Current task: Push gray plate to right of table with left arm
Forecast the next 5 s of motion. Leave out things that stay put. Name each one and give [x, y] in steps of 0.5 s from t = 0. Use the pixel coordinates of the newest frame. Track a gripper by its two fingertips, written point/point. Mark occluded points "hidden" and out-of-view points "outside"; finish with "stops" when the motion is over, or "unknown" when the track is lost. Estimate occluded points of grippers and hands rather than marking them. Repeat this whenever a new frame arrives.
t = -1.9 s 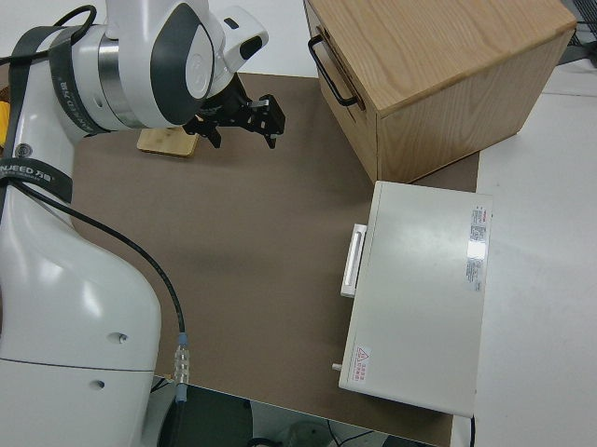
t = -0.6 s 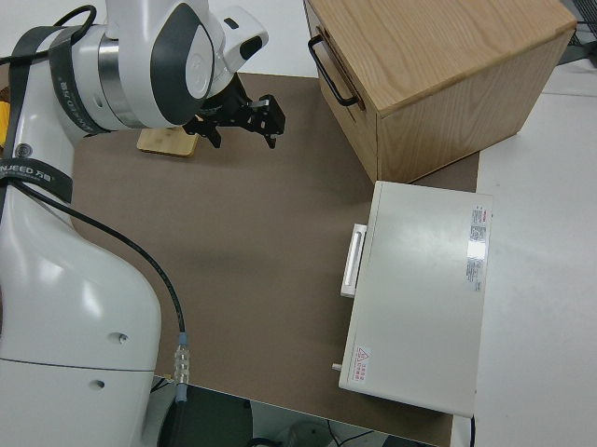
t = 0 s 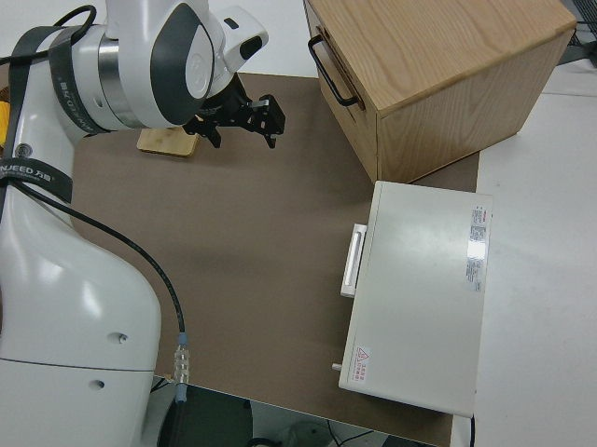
gray plate: hidden hidden [90, 244] [115, 247] [141, 251] [163, 256] [185, 262] [211, 263] [234, 260] stops
left gripper: outside outside [64, 243]/[62, 246] [89, 247]/[86, 250] [113, 251]/[111, 254] [134, 258]/[132, 261] [155, 265]/[152, 268] [180, 269]/[177, 272] [204, 269]/[200, 272] [208, 268]/[199, 272] [203, 258]/[183, 264]

